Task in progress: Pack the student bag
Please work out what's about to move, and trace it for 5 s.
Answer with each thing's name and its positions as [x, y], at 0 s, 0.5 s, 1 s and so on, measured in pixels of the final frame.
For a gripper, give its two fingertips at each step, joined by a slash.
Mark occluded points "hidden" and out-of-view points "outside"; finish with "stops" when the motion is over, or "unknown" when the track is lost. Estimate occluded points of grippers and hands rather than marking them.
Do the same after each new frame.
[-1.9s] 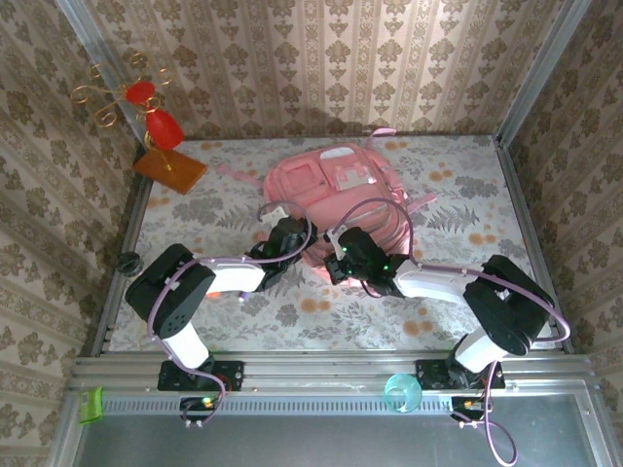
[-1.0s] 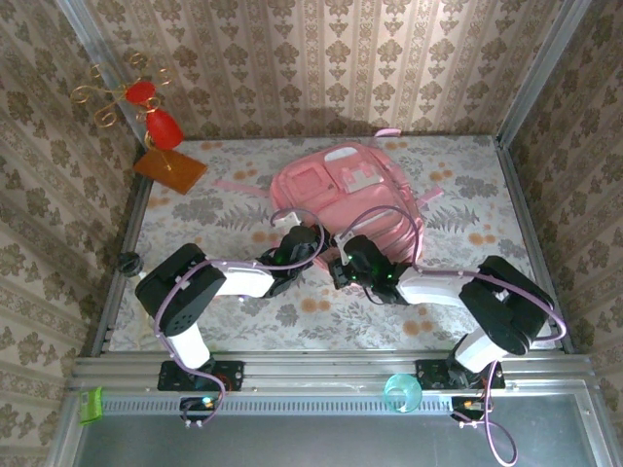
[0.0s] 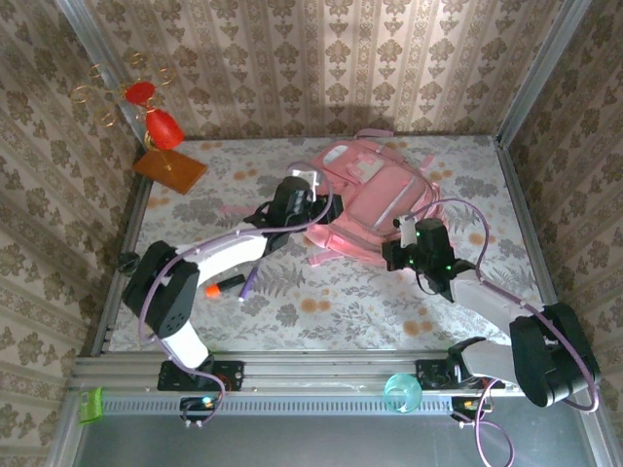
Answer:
pink backpack: [373, 201] [373, 202] [374, 202] [372, 202] [365, 202] [340, 202] [334, 201] [337, 204] [342, 206] stops
robot's left gripper: [327, 200]/[341, 200] [351, 205]/[364, 207] [355, 209]/[365, 210] [357, 214]/[361, 214] [350, 212]/[351, 212] [305, 192]/[312, 192] [274, 193]/[293, 195] [274, 221]/[291, 215] [281, 198]/[297, 191] [240, 193]/[261, 187] [238, 219]/[259, 214]
robot's right gripper: [382, 246]/[383, 246] [383, 247]/[383, 247] [384, 250]/[384, 249] [376, 254]/[376, 254] [357, 251]/[357, 251] [298, 242]/[310, 238] [367, 223]/[385, 222] [390, 209]/[399, 213] [375, 243]/[381, 245] [349, 243]/[369, 225] [332, 246]/[339, 226]

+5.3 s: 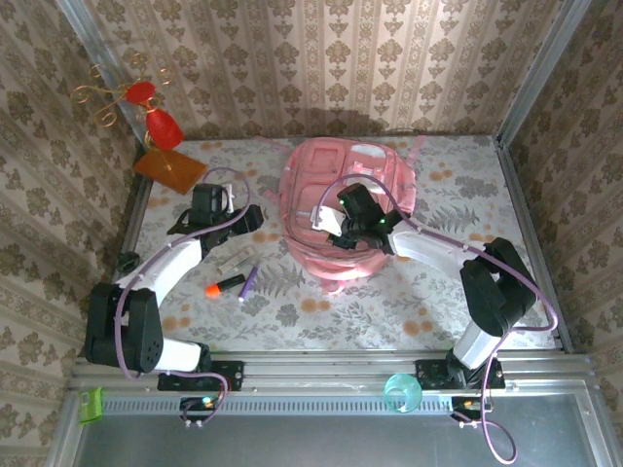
purple pen: [248, 283] [248, 283] [248, 283] [248, 283] [248, 283] [248, 283] [251, 283] [272, 267] [314, 228] [339, 210] hidden
robot's left gripper: [237, 219]/[258, 214] [237, 222]/[259, 218] [237, 223]/[259, 218] [236, 225]/[258, 221] [240, 255]/[263, 253] [238, 284]/[258, 283] [245, 287]/[252, 287] [271, 267]/[273, 267] [319, 238]/[321, 237] [336, 210]/[342, 205] [325, 215]/[335, 207]
robot's right gripper: [330, 235]/[333, 224] [330, 230]/[331, 224] [331, 235]/[333, 223] [332, 224]/[332, 224] [329, 204]/[329, 204] [329, 201]/[329, 201] [329, 200]/[329, 200] [331, 198]/[331, 198] [329, 194]/[329, 194] [325, 184]/[325, 184] [337, 178]/[338, 178]

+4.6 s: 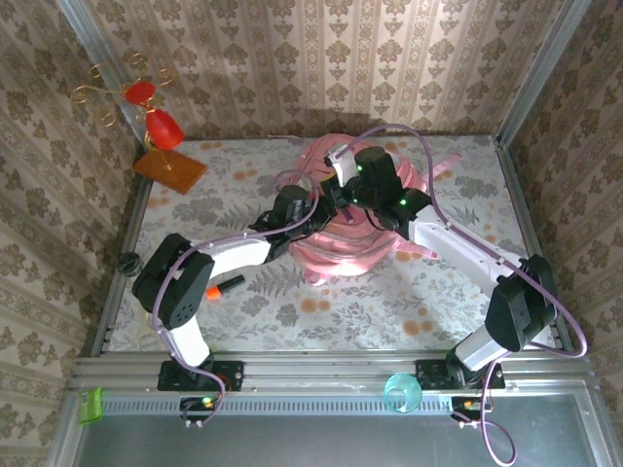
black highlighter with orange cap: [225, 286] [225, 286] [225, 286] [225, 286] [225, 286] [230, 285] [235, 284] [241, 283] [260, 272] [308, 235] [332, 207]
robot's left gripper: [336, 209]/[343, 201] [319, 217]/[331, 209] [231, 239]/[251, 231] [219, 257]/[240, 249] [206, 285]/[231, 271] [209, 288]/[236, 274] [238, 291]/[265, 283] [234, 287]/[253, 285] [253, 281]/[261, 281] [313, 232]/[319, 230] [330, 205]/[338, 200]
robot's right gripper: [323, 182]/[324, 182] [342, 177]/[349, 173] [319, 228]/[334, 204] [323, 214]/[328, 205] [324, 205]/[326, 203] [326, 205]/[327, 204] [326, 205]/[327, 204] [326, 205]/[327, 203] [329, 199]/[330, 198] [332, 189]/[333, 188] [331, 184]/[332, 184]

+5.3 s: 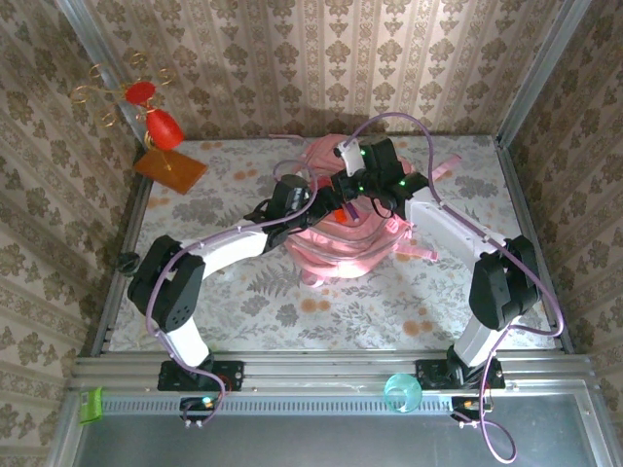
pink backpack: [346, 209] [345, 209] [344, 209] [344, 209] [344, 209] [344, 209] [345, 209] [346, 209] [347, 209] [352, 213] [358, 220]
clear plastic case: [232, 265] hidden [232, 265] [233, 263] hidden [326, 210] [329, 207] [332, 206] hidden hidden hidden
robot's left gripper: [327, 205]/[339, 195] [275, 224]/[295, 218] [213, 249]/[247, 246] [226, 254]/[247, 253] [274, 228]/[283, 224] [317, 201]/[326, 192] [315, 203]/[328, 190] [324, 210]/[331, 204] [337, 202]/[343, 197] [297, 218]/[310, 209] [276, 193]/[294, 188]
robot's right gripper: [333, 180]/[334, 179] [333, 180]/[334, 180] [334, 180]/[335, 179] [334, 180]/[335, 179] [332, 181]/[333, 181] [332, 181]/[333, 180] [332, 180]/[333, 179] [331, 179]/[333, 178] [330, 179]/[331, 178] [337, 191]/[338, 191] [349, 249]/[360, 242]

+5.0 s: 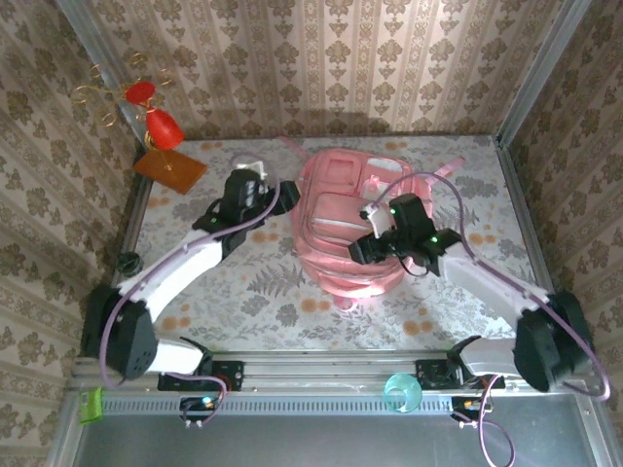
pink backpack: [358, 220] [358, 220] [348, 220] [343, 222] stops
robot's left gripper: [277, 193]/[295, 188] [333, 204]/[343, 206] [335, 244]/[344, 247] [334, 244]/[351, 250] [307, 229]/[325, 233] [318, 232]/[328, 235] [322, 231]/[336, 235] [328, 231]/[342, 234] [335, 231]/[342, 232] stops
robot's right gripper: [349, 249]/[360, 242] [380, 231]/[392, 232] [367, 201]/[376, 202] [348, 191]/[358, 189] [362, 247]/[376, 245] [370, 231]/[382, 232] [373, 229]/[387, 228] [360, 251]/[374, 249] [352, 257]/[366, 257] [346, 263]/[363, 266] [342, 262]/[356, 265]

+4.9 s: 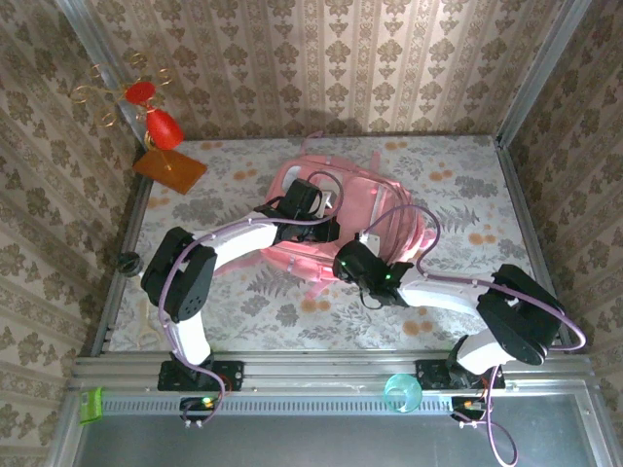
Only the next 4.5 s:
pink backpack: [343, 221] [344, 221] [344, 221] [344, 221] [343, 220] [342, 220] [338, 221] [333, 223] [330, 224] [328, 225]
robot's left gripper: [338, 233]/[339, 233] [339, 233]/[339, 233] [339, 233]/[339, 233] [339, 233]/[339, 233] [339, 233]/[339, 233] [336, 232]/[336, 232] [331, 233]/[331, 233] [320, 230]/[323, 231] [313, 222]/[325, 238] [350, 241]/[352, 261]
robot's right gripper: [341, 262]/[356, 265] [343, 258]/[356, 262] [354, 257]/[357, 258] [351, 256]/[358, 259] [355, 257]/[356, 258] [363, 258]/[364, 258] [381, 258]/[381, 258] [373, 257]/[373, 257] [367, 259]/[368, 259] [364, 259]/[365, 259]

